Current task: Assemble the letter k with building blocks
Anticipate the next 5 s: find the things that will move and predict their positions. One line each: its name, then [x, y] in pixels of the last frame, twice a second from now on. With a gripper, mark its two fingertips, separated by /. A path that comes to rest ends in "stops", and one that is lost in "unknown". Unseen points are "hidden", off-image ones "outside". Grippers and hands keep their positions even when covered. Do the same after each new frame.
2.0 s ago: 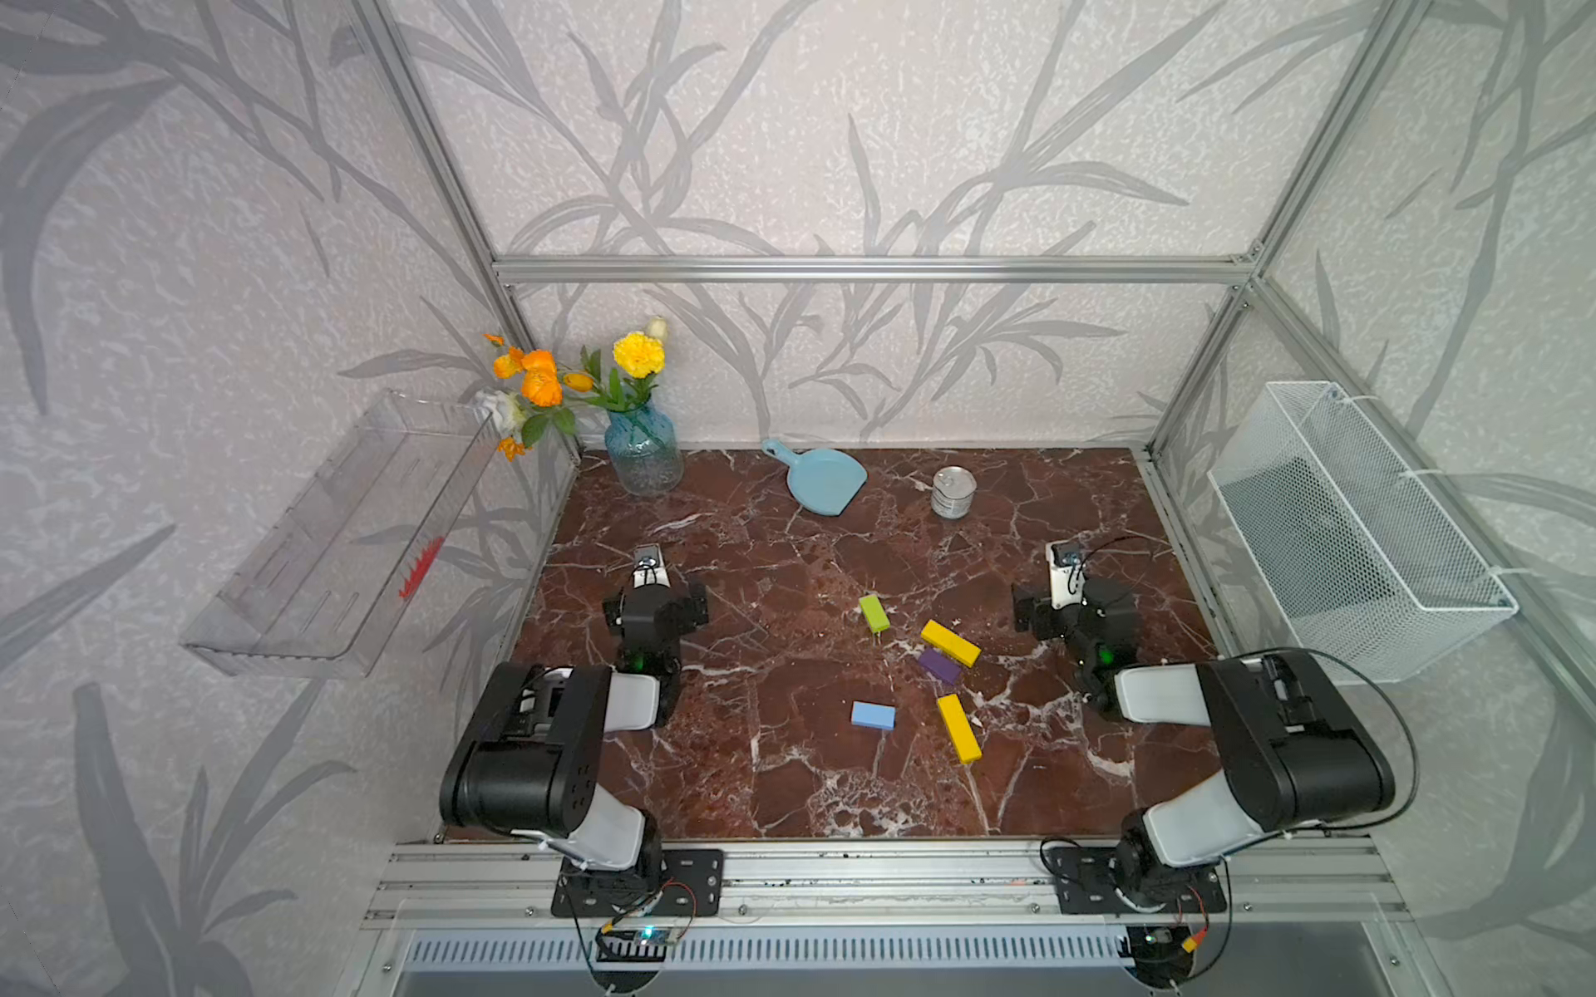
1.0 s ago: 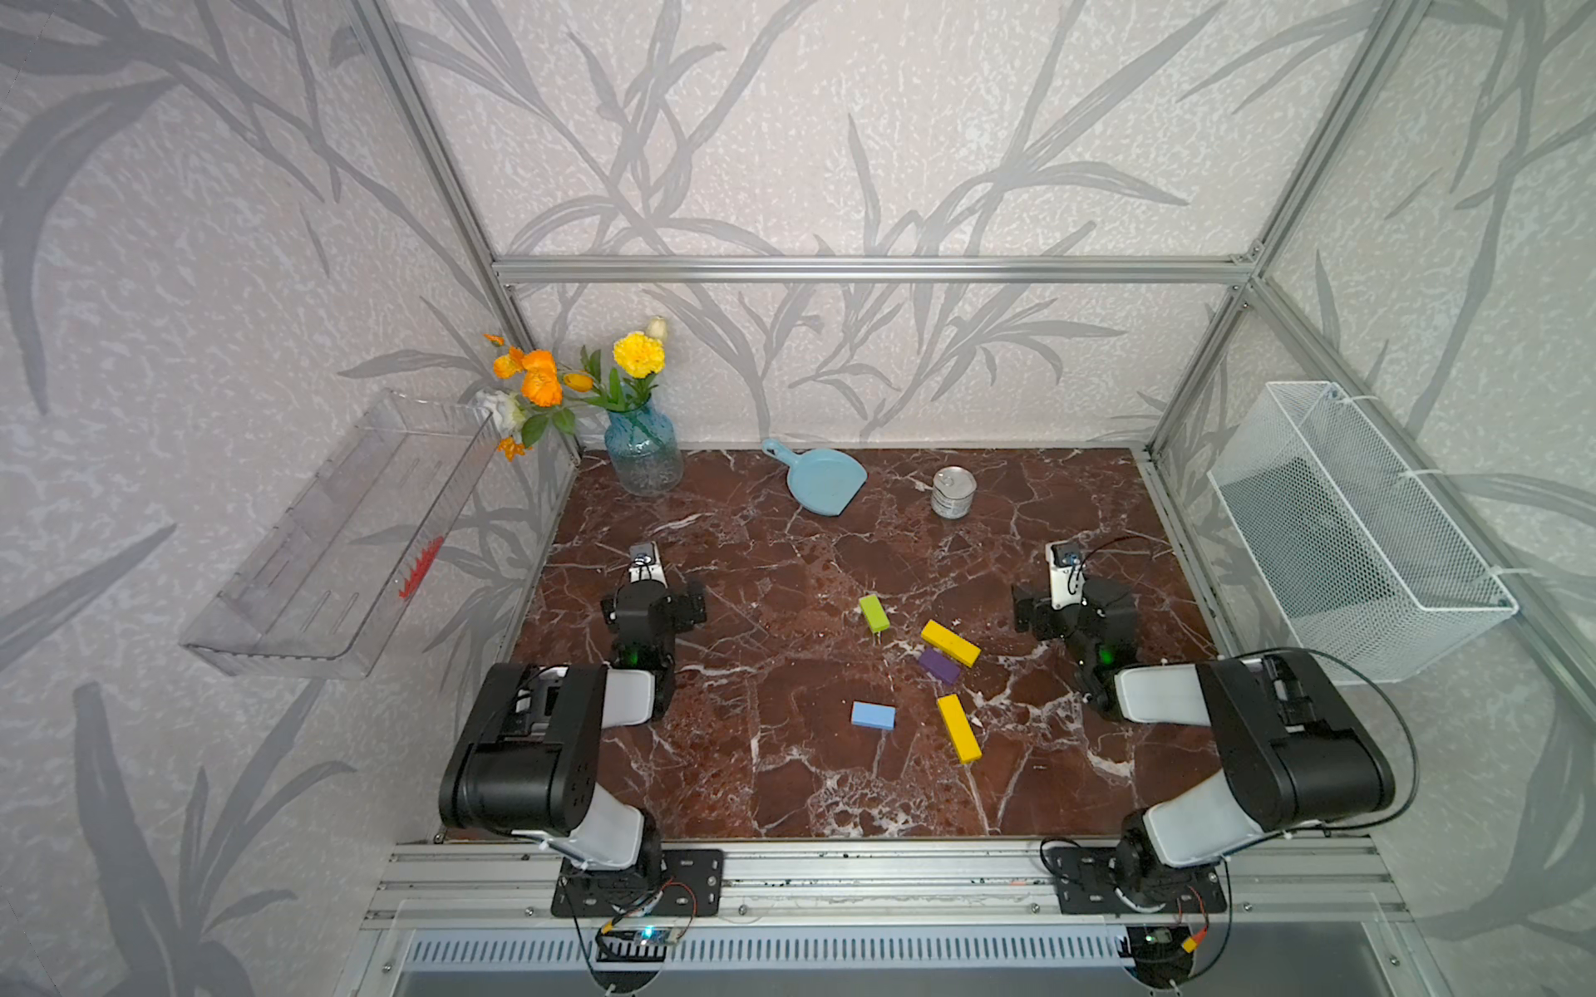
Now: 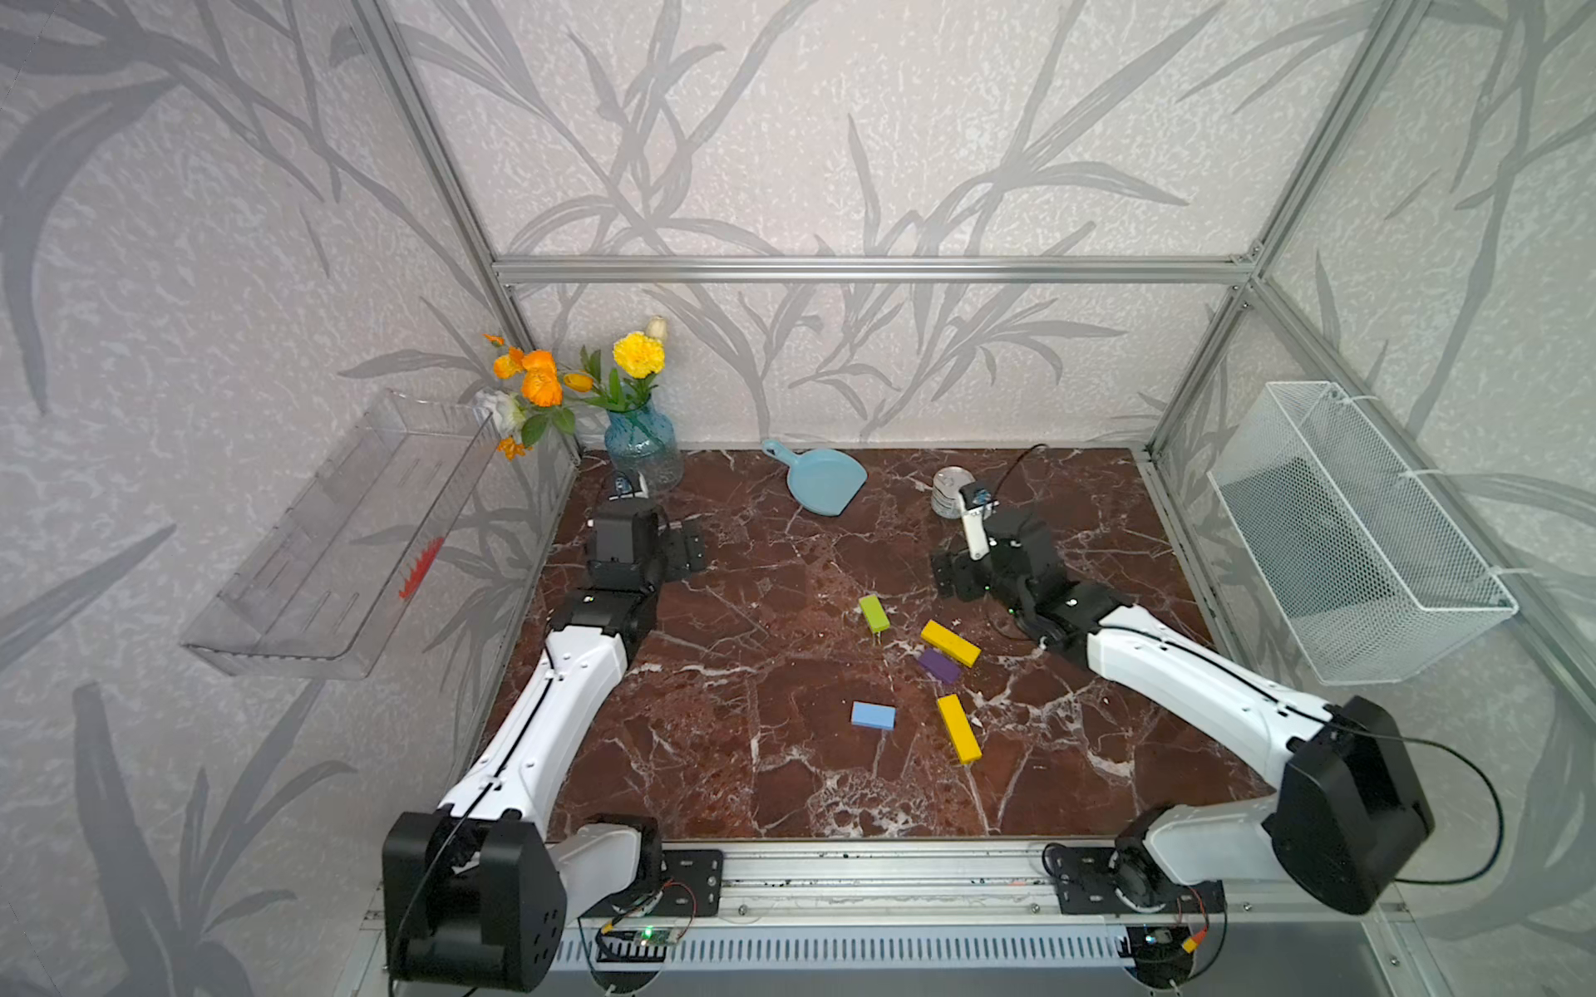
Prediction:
robot's left gripper: [625, 541]/[690, 529] [633, 583]/[701, 576] [637, 586]/[706, 580] [638, 588]/[707, 581] [646, 588]/[714, 582] [649, 589]/[716, 583] [649, 589]/[716, 583] [648, 589]/[716, 583] [696, 593]/[760, 598] [819, 637]/[863, 683] [854, 682]/[871, 731]
robot's right gripper: [934, 551]/[991, 532] [859, 599]/[900, 583] [848, 621]/[883, 608] [864, 620]/[883, 614] [864, 626]/[880, 624] [834, 611]/[850, 612] [838, 619]/[854, 619] [831, 618]/[860, 619] [859, 574]/[902, 577] [1017, 615]/[1060, 631] [1013, 617]/[1054, 634]

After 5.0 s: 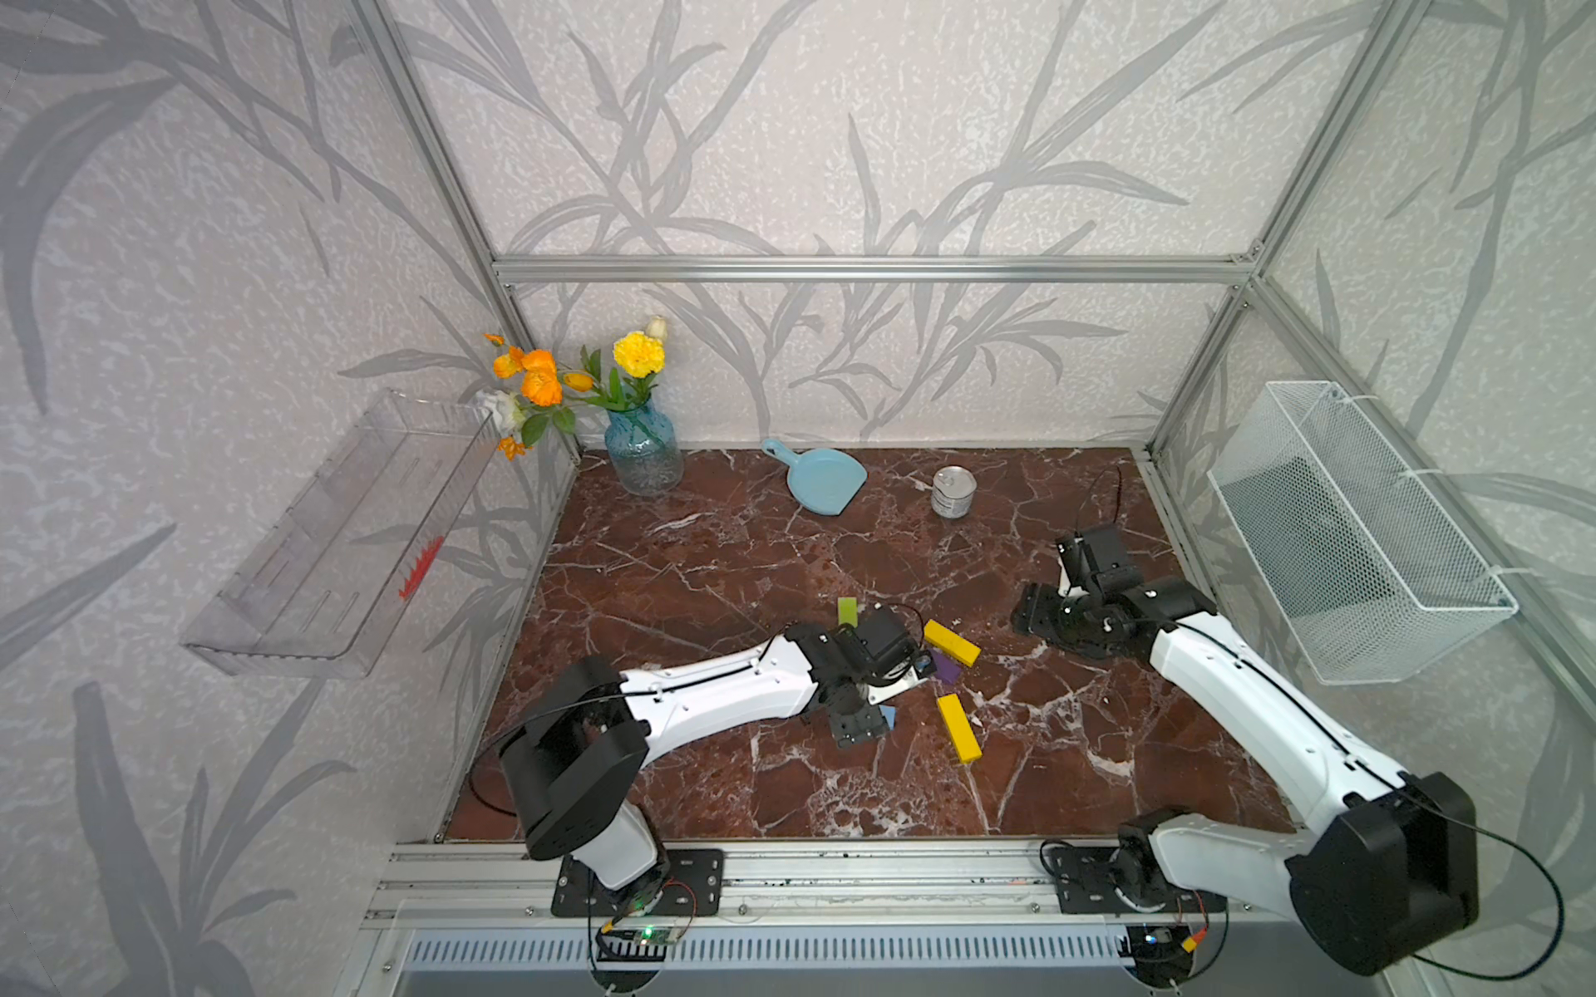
light blue block: [873, 715] hidden hidden hidden hidden [848, 663] [848, 661] stops
robot's left gripper: [854, 682]/[871, 731] [874, 701]/[887, 747] [871, 705]/[885, 746] [879, 711]/[888, 735] [870, 652]/[881, 661] [836, 654]/[849, 655] [840, 655]/[854, 654] [846, 651]/[860, 650] [845, 648]/[858, 648] [844, 645]/[857, 644] [816, 645]/[873, 643]
robot's right gripper: [1013, 617]/[1054, 634] [1012, 623]/[1053, 640] [1013, 623]/[1053, 640] [1013, 623]/[1053, 640] [1013, 628]/[1053, 644] [1012, 629]/[1051, 646] [1012, 629]/[1051, 646] [1012, 629]/[1051, 646] [1012, 630]/[1051, 647] [1012, 630]/[1051, 647] [981, 641]/[1020, 647]

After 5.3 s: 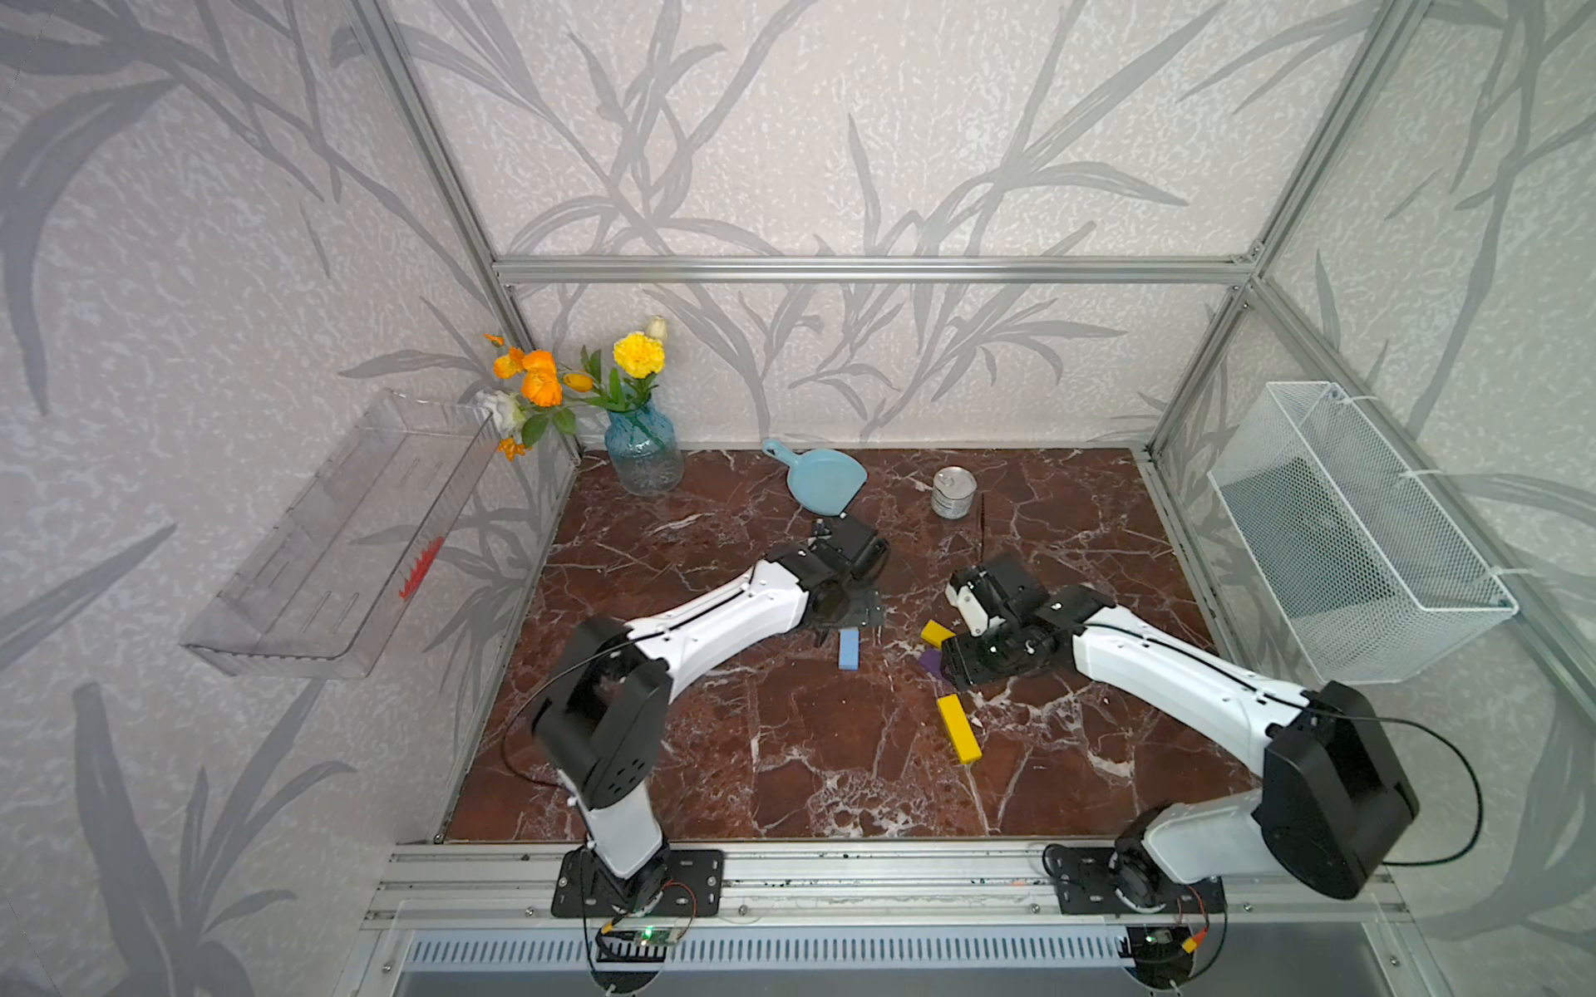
purple block: [940, 665] hidden hidden hidden hidden hidden [845, 705] [848, 700] [851, 692] stops
robot's left gripper: [806, 615]/[866, 607] [717, 624]/[777, 602] [712, 632]/[771, 608] [713, 634]/[771, 609] [716, 617]/[774, 595] [715, 626]/[774, 605] [707, 623]/[766, 601] stops
robot's right gripper: [943, 671]/[978, 662] [922, 668]/[948, 651] [919, 673]/[942, 656] [929, 672]/[943, 662] [889, 661]/[905, 656] [849, 703]/[867, 703] [837, 709]/[855, 709] [842, 699]/[860, 699] stops

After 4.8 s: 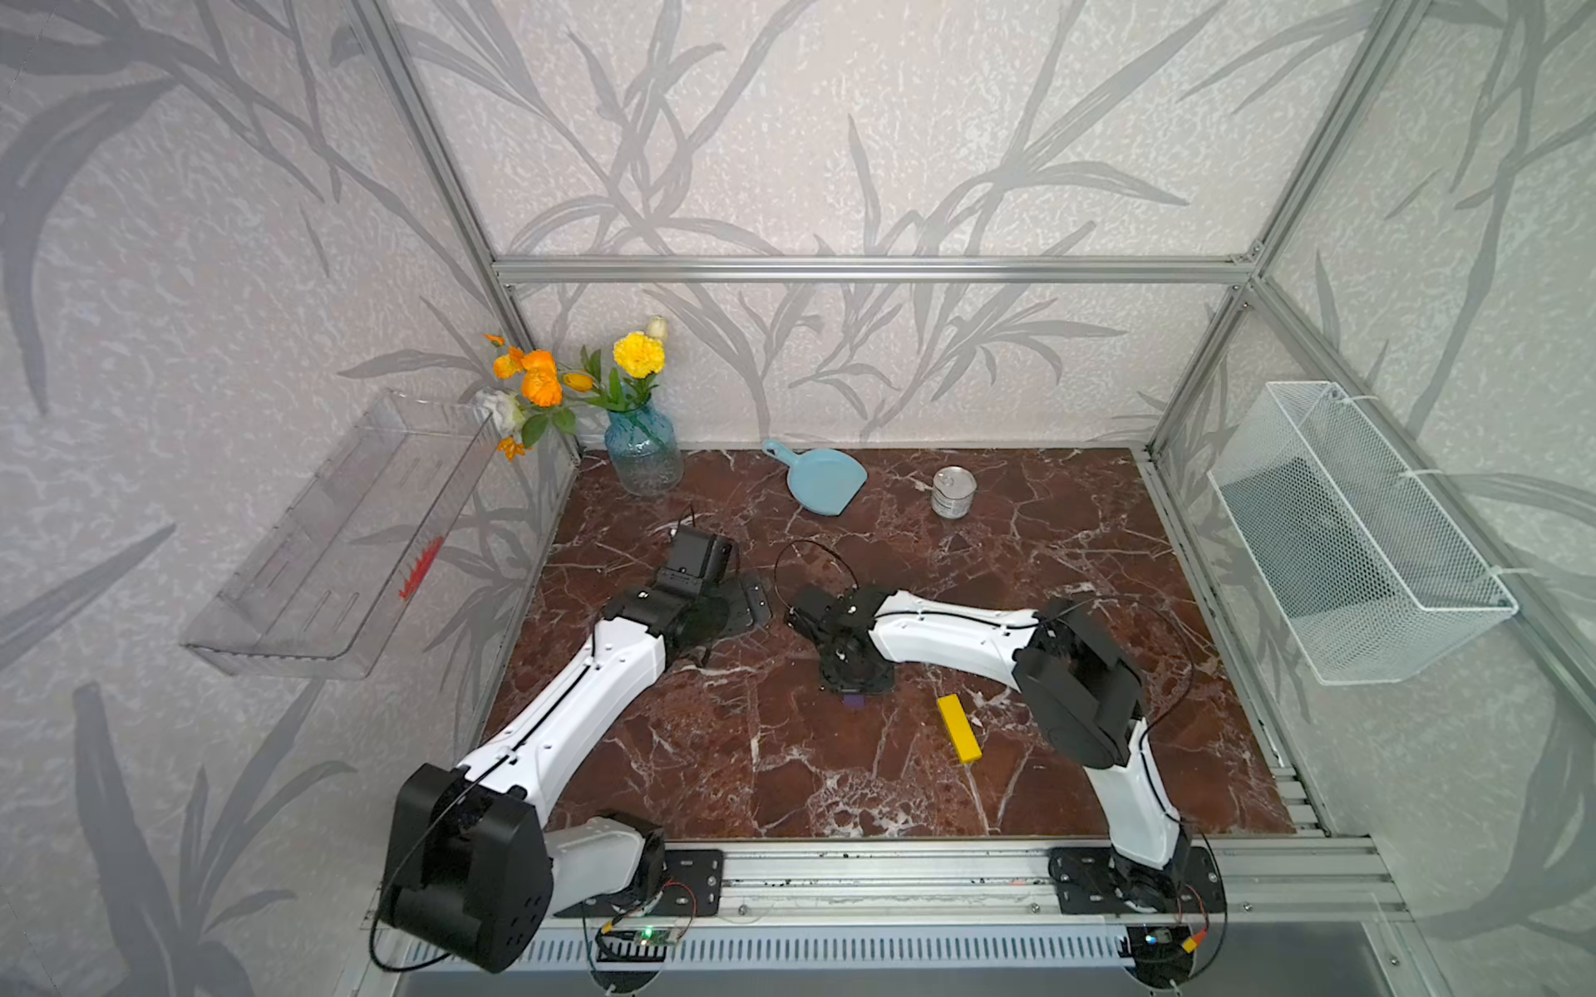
long yellow block: hidden hidden hidden hidden [950, 643] [950, 643] [950, 643] [950, 642] [947, 629] [896, 600] [887, 600]
robot's left gripper: [704, 623]/[762, 599] [703, 624]/[760, 599] [702, 624]/[760, 599] [704, 624]/[761, 599] [782, 572]/[839, 565] [912, 595]/[946, 636] [945, 616]/[962, 670] [954, 620]/[968, 670] [946, 622]/[953, 640] [892, 588]/[901, 600] [883, 596]/[893, 606]
robot's right gripper: [843, 685]/[860, 685] [837, 684]/[854, 685] [837, 684]/[854, 684] [827, 681]/[866, 679] [956, 576]/[1010, 588] [1036, 616]/[1089, 636] [1041, 634]/[1093, 657] [1042, 639]/[1094, 662] stops

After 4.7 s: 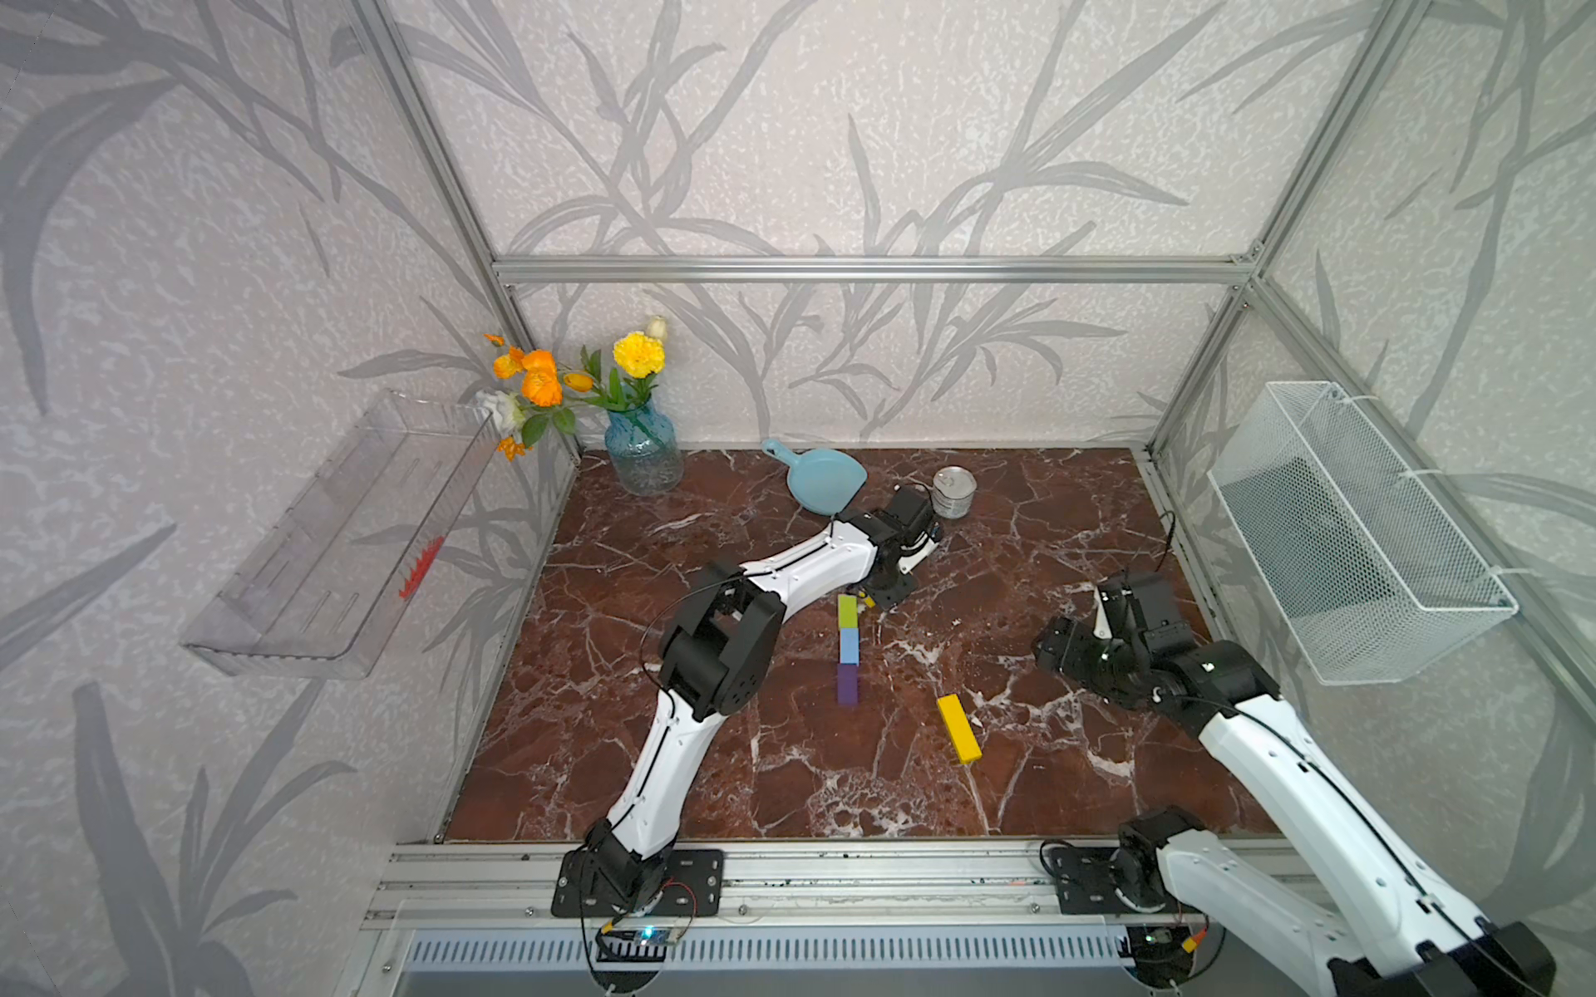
long yellow block: [885, 593] [889, 604] [889, 619] stops
long yellow block: [958, 728] [958, 728] [958, 728] [958, 728] [958, 728] [958, 728] [958, 728] [958, 728] [958, 728] [964, 724] [927, 695]
robot's left gripper: [885, 583]/[894, 594] [886, 603]/[898, 613] [888, 620]/[899, 630] [887, 624]/[897, 634] [886, 624]/[896, 634] [883, 623]/[899, 640] [883, 576]/[924, 615] [736, 529]/[800, 534] [714, 578]/[776, 574] [710, 578]/[772, 572] [698, 574]/[762, 570]
robot's right gripper: [1035, 644]/[1084, 668] [1034, 646]/[1084, 669] [1034, 650]/[1085, 674] [1034, 652]/[1084, 676] [1034, 653]/[1085, 678] [1035, 654]/[1085, 679] [1018, 664]/[1069, 681] [947, 726]/[984, 713] [945, 733]/[975, 720] [952, 730]/[968, 723] [914, 695]/[926, 684]

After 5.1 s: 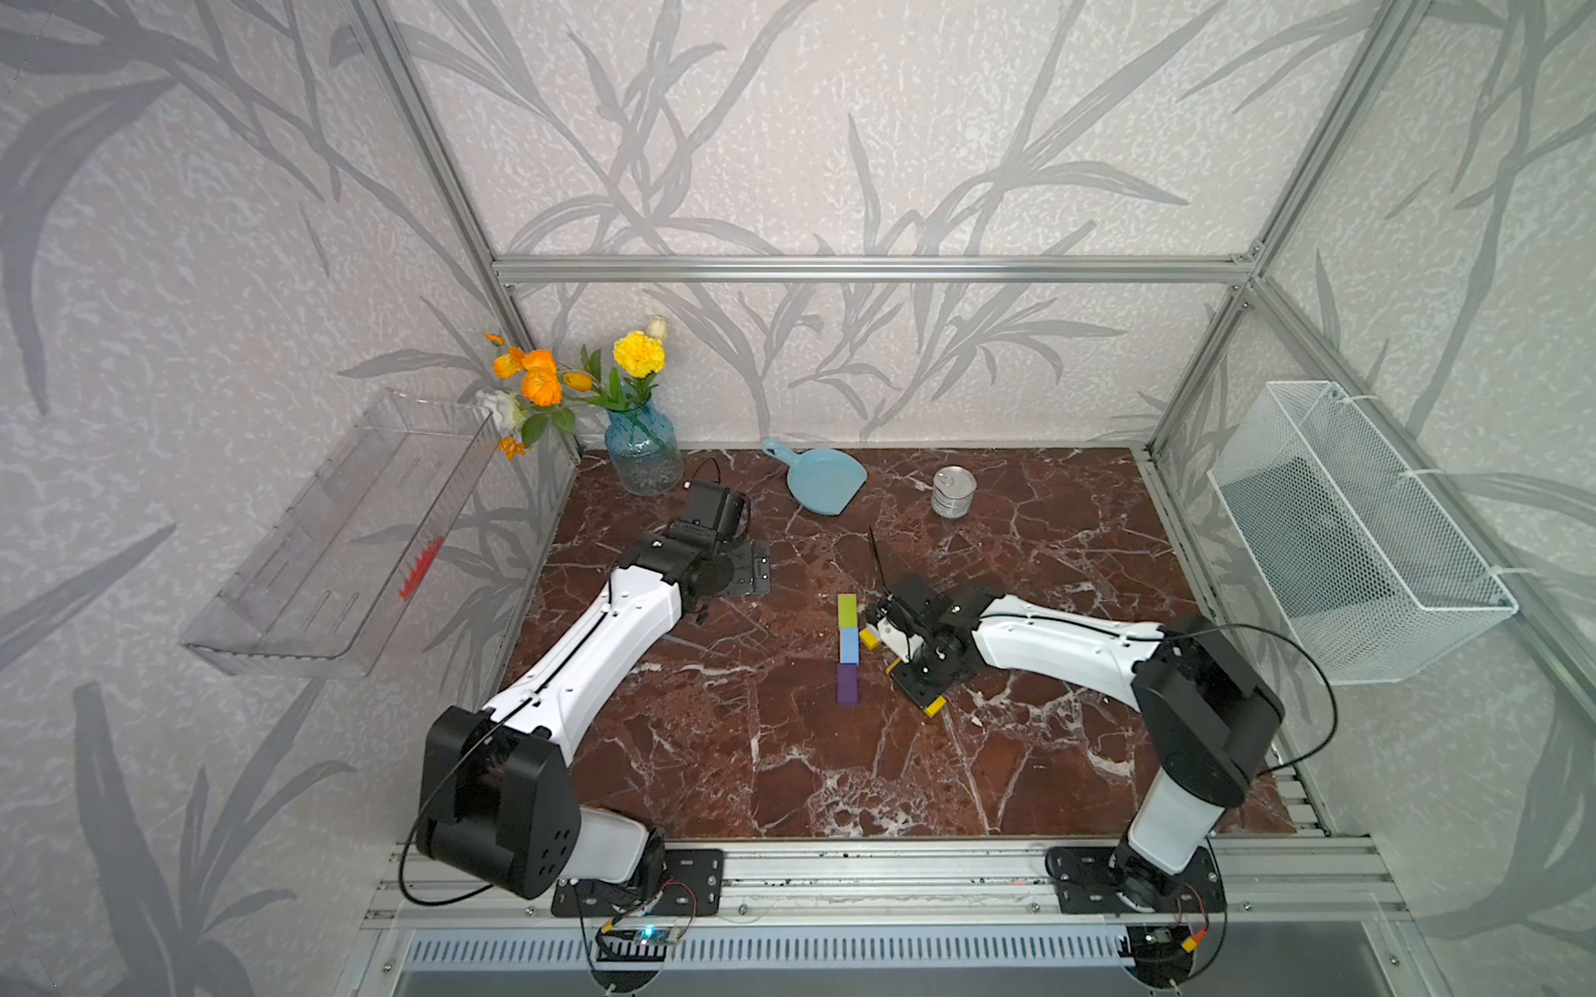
long yellow block: [918, 688] [899, 682] [890, 679] stops
robot's left gripper: [697, 574]/[760, 569] [693, 573]/[756, 567] [692, 571]/[755, 565] [691, 571]/[755, 564] [692, 571]/[755, 564] [682, 569]/[745, 561] [627, 593]/[689, 579] [606, 599]/[668, 582] stops
robot's right gripper: [906, 694]/[918, 683] [886, 689]/[897, 678] [878, 686]/[890, 675] [876, 685]/[887, 674] [872, 692]/[902, 663] [1010, 562]/[1077, 552] [1059, 595]/[1124, 606] [1046, 581]/[1108, 583] [1028, 588]/[1087, 584] stops

